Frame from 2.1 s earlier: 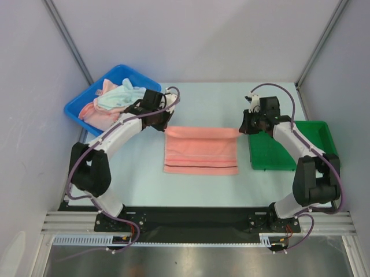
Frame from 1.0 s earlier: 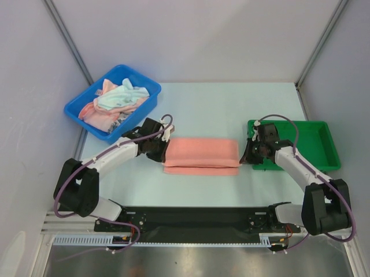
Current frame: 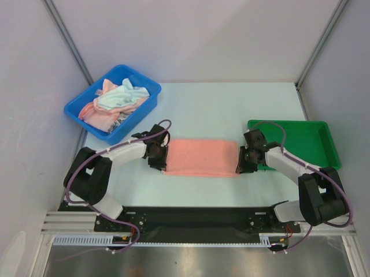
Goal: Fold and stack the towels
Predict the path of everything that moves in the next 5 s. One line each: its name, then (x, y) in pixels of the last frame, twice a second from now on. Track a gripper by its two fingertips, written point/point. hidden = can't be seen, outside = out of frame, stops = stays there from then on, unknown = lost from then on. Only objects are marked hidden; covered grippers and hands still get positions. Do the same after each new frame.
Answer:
pink towel: (202, 158) (202, 158) (202, 158) (208, 156) (215, 153) (223, 150) (256, 141) (274, 141) (285, 143) (289, 145) (290, 145)
robot's left gripper: (162, 169)/(165, 169) (160, 170)/(166, 170) (160, 149)/(171, 149) (158, 163)/(168, 162) (151, 162)/(162, 161) (146, 153)/(158, 152) (149, 150)/(161, 150) (151, 137)/(163, 137) (153, 129)/(165, 130) stops
robot's right gripper: (237, 171)/(239, 171) (236, 171)/(239, 171) (231, 160)/(240, 162) (227, 160)/(237, 162) (233, 162)/(233, 162) (253, 141)/(253, 141) (292, 130)/(292, 130) (312, 138)/(312, 138) (320, 130)/(320, 130) (304, 121)/(324, 124) (268, 147)/(276, 150)

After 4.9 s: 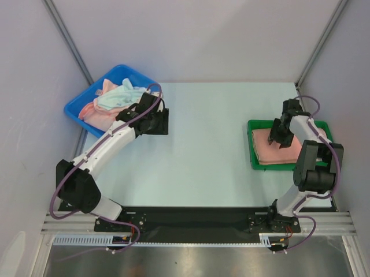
pale mint towel: (122, 96) (122, 96) (122, 96) (122, 96) (125, 95) (130, 91) (165, 100) (180, 144) (185, 172) (187, 174) (188, 175)
robot's left gripper: (154, 131)/(167, 131) (154, 130)/(167, 130) (153, 129)/(166, 129) (123, 107)/(138, 103) (108, 105)/(117, 101) (114, 95)/(114, 95) (168, 74)/(168, 74) (179, 173)/(179, 173) (193, 170)/(203, 173) (151, 140)/(161, 136) (164, 138)/(165, 138)
robot's right gripper: (271, 144)/(280, 147) (260, 139)/(265, 144) (256, 136)/(260, 140) (262, 111)/(275, 122) (243, 102)/(260, 108) (234, 100)/(252, 104) (236, 112)/(255, 115) (228, 133)/(246, 134) (204, 133)/(211, 133) (185, 129)/(191, 128) (174, 134)/(179, 131)

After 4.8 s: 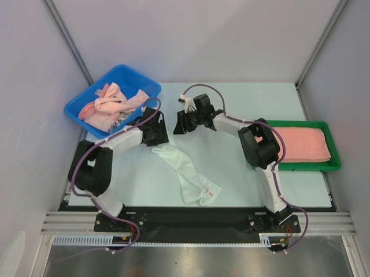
pale mint towel: (188, 175) (189, 176) (191, 176) (193, 171) (193, 174) (193, 174) (193, 174) (193, 173) (191, 171) (199, 145) (225, 146)
robot's left gripper: (157, 144)/(167, 141) (173, 140)/(173, 140) (191, 147)/(191, 147) (185, 146)/(185, 146) (178, 148)/(178, 148) (159, 141)/(166, 140) (169, 167)/(177, 163) (173, 161)/(177, 158) (162, 155)/(162, 155) (165, 119)/(165, 119) (171, 108)/(171, 108)
robot's right gripper: (174, 133)/(179, 131) (182, 139)/(187, 135) (189, 129)/(192, 126) (202, 122)/(206, 118) (193, 128)/(198, 126) (182, 133)/(189, 131) (186, 136)/(192, 135) (185, 138)/(191, 137) (189, 135)/(189, 135) (205, 101)/(205, 101) (230, 100)/(230, 100)

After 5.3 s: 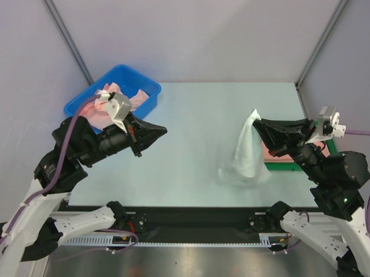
pale mint towel: (247, 156) (222, 167) (216, 178) (216, 175) (216, 175) (215, 171) (210, 146) (210, 134) (199, 160) (189, 145) (191, 141)
robot's left gripper: (168, 128)/(168, 128) (176, 140)/(182, 143) (165, 152)/(173, 150) (171, 159)/(180, 156) (176, 160)/(183, 157) (179, 156)/(179, 156) (167, 103)/(167, 103) (171, 121)/(171, 121) (166, 106)/(166, 106) (169, 91)/(169, 91) (173, 94)/(173, 94)
robot's right gripper: (252, 117)/(252, 117) (215, 126)/(215, 126) (209, 145)/(209, 145) (210, 137)/(210, 137) (210, 139)/(210, 139) (210, 136)/(210, 136) (219, 104)/(219, 104) (238, 121)/(238, 121) (227, 111)/(227, 111) (210, 101)/(210, 101) (210, 103)/(210, 103)

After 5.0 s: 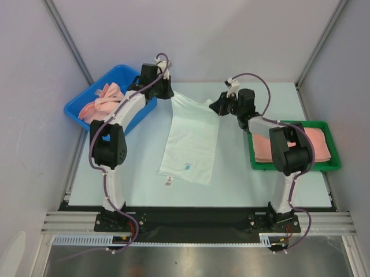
pale mint towel: (191, 140) (189, 153) (188, 158) (187, 158) (187, 158) (188, 159) (188, 160) (187, 160) (187, 162) stops
robot's left gripper: (173, 95)/(173, 95) (166, 127)/(166, 127) (164, 151)/(165, 151) (158, 155)/(165, 155) (161, 155)/(167, 154) (162, 154)/(167, 154) (164, 154)/(164, 154) (160, 159)/(161, 159) (148, 163)/(154, 162) (154, 161)/(161, 159) (161, 159)/(167, 158)
robot's right gripper: (211, 105)/(211, 105) (203, 135)/(203, 135) (205, 161)/(209, 159) (205, 155)/(210, 154) (206, 152)/(211, 152) (206, 156)/(211, 156) (206, 158)/(210, 157) (206, 165)/(208, 165) (201, 184)/(204, 182) (207, 190)/(212, 187) (203, 180)/(209, 176)

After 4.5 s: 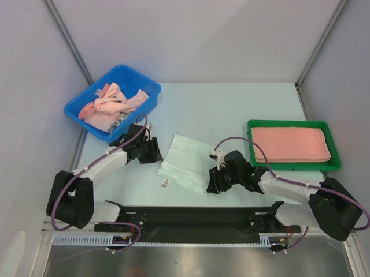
pale mint towel: (188, 164) (188, 164) (188, 164) (188, 164) (191, 157) (196, 144) (196, 144) (191, 157) (188, 162) (188, 164) (189, 166)
robot's left gripper: (155, 161)/(162, 160) (161, 159)/(168, 158) (161, 158)/(168, 158) (162, 161)/(168, 161) (170, 149)/(170, 149) (192, 91)/(192, 91) (193, 92)/(193, 92) (176, 125)/(176, 125) (168, 142)/(168, 142) (163, 156)/(165, 156) (156, 161)/(163, 159)
robot's right gripper: (207, 190)/(212, 187) (203, 180)/(209, 176) (204, 180)/(208, 178) (204, 180)/(207, 178) (209, 164)/(209, 164) (226, 110)/(226, 110) (229, 109)/(229, 109) (211, 143)/(211, 143) (208, 171)/(208, 171) (205, 183)/(205, 183) (201, 192)/(201, 192)

